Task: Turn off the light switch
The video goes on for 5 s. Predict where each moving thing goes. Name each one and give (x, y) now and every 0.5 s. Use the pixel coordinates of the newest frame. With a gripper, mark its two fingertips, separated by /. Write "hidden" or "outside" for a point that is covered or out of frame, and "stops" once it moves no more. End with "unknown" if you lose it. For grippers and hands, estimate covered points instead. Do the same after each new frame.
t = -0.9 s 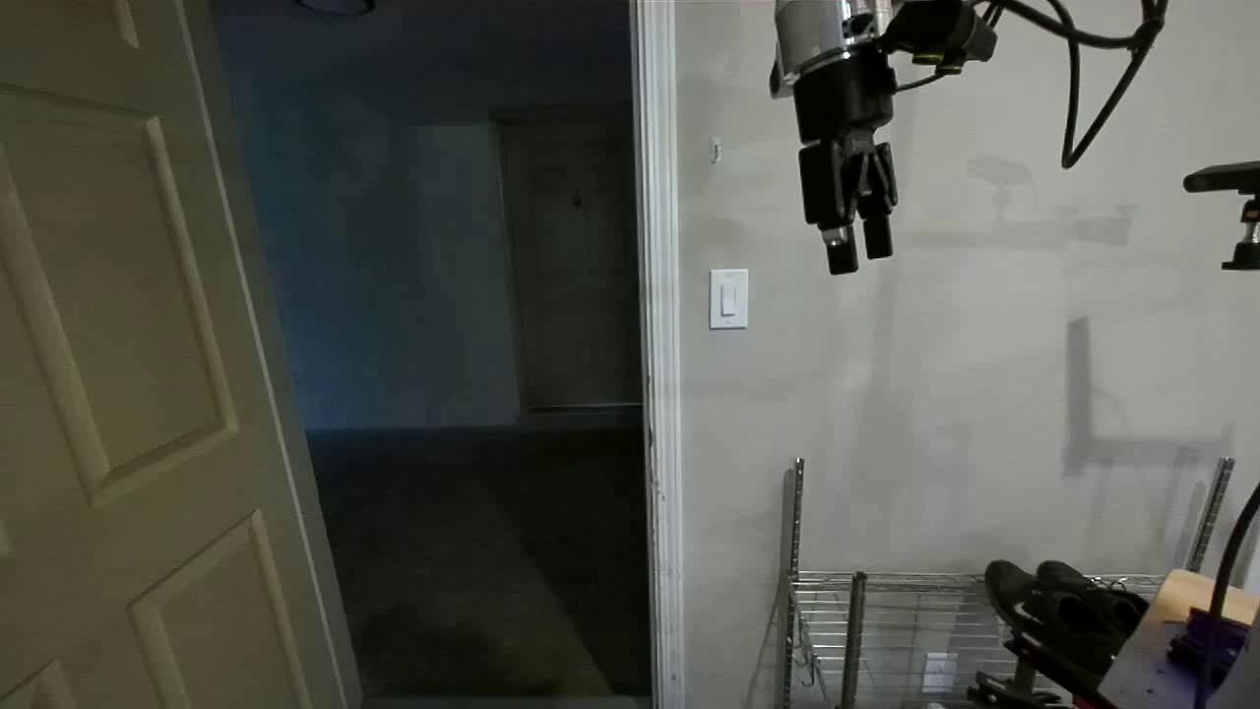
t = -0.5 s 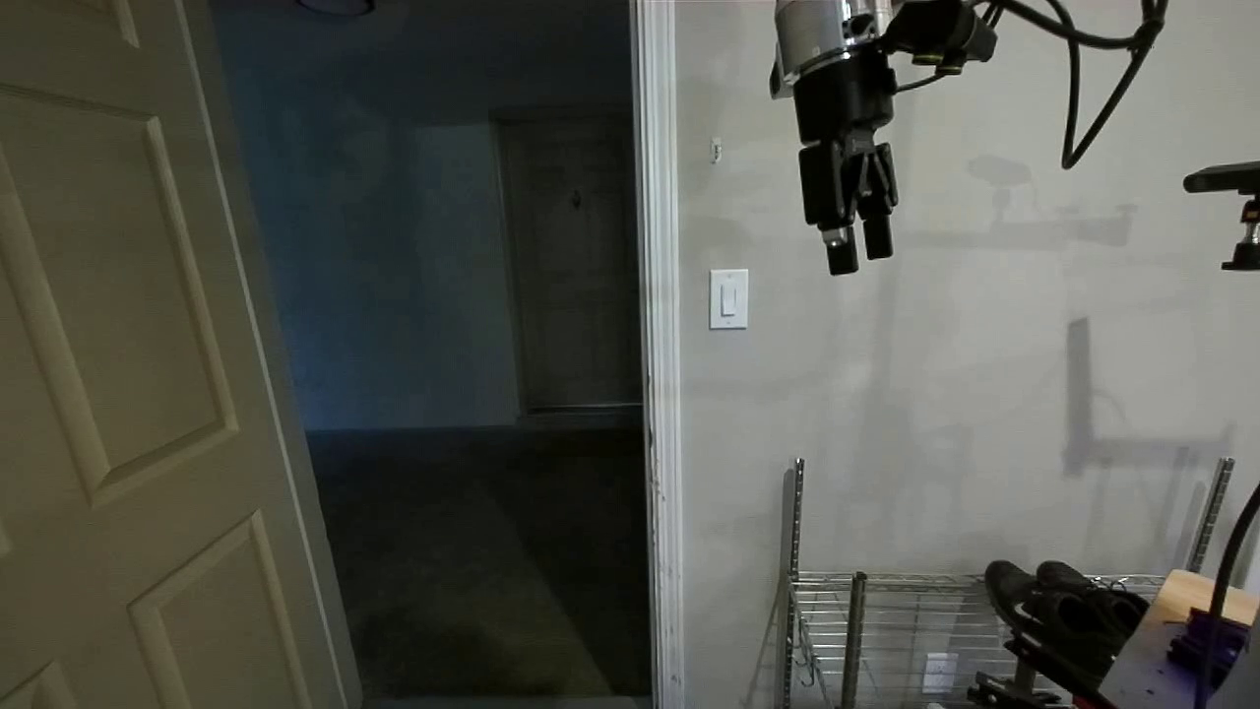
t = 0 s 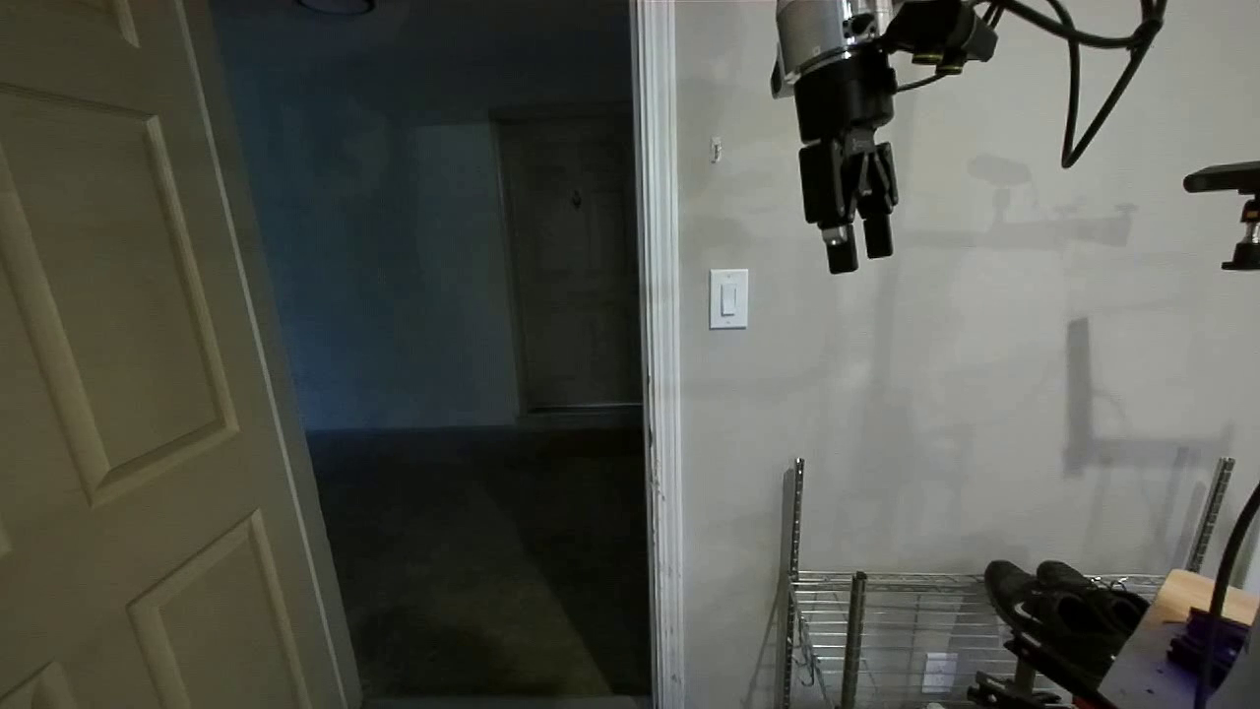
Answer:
gripper: (880, 257)/(844, 272) (868, 282)/(846, 292) (780, 339)/(777, 340) (741, 332)/(739, 333) (739, 310)/(737, 311) (739, 297)/(738, 297) (739, 297)/(737, 298) (733, 304)/(732, 304) stops

